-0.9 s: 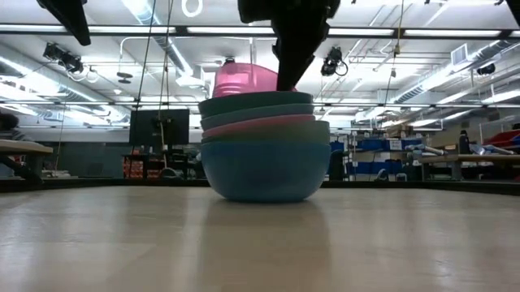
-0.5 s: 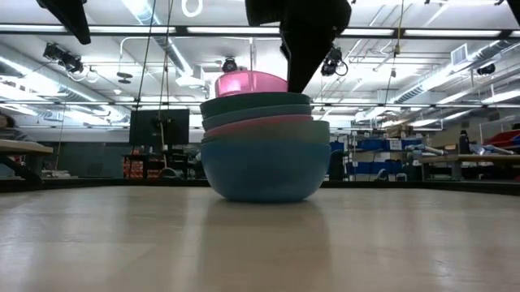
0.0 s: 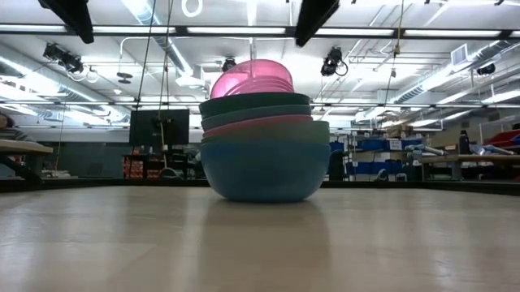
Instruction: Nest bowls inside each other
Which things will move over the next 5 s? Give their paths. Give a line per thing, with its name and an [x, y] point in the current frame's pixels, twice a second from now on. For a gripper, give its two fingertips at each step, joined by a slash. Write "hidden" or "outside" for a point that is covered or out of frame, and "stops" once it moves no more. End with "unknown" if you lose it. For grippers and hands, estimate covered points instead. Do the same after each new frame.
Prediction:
translucent pink bowl: [252, 89] [252, 89] [252, 90] [253, 91] [248, 93] [241, 98] [243, 111] [244, 115] stops
dark green bowl: [256, 121] [256, 121] [256, 121] [256, 121] [251, 123] [245, 124] stops
grey-blue bowl: [258, 133] [258, 133] [258, 133] [258, 133] [253, 134] [247, 135] stops
opaque pink bowl: [259, 144] [259, 144] [259, 144] [259, 144] [255, 144] [248, 145] stops
light green bowl: [266, 153] [266, 153] [266, 153] [266, 153] [261, 154] [255, 154] stops
large blue bowl: [266, 171] [266, 171] [266, 171] [266, 171] [261, 171] [255, 171] stops
robot's left gripper: [92, 42]/[91, 32] [140, 47]/[140, 33] [243, 50]/[248, 34] [248, 91]/[254, 81] [243, 109]/[245, 106] [226, 100]/[226, 98] [233, 81]/[232, 76] [199, 48]/[199, 42] outside [130, 32]/[116, 11] [120, 53]/[102, 36]
robot's right gripper: [298, 39]/[299, 45] [323, 24]/[328, 28] [337, 2]/[337, 2] outside outside outside outside outside [439, 0]/[438, 4] [440, 31]/[439, 35] [440, 87]/[440, 90]

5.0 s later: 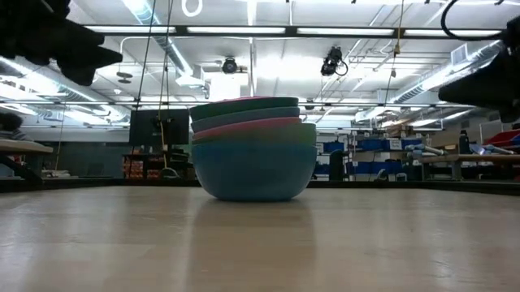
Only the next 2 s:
robot's left gripper: [120, 55]/[102, 38] [119, 68]/[101, 53] stops
robot's right gripper: [441, 89]/[440, 93] [478, 136]/[474, 139] outside outside outside

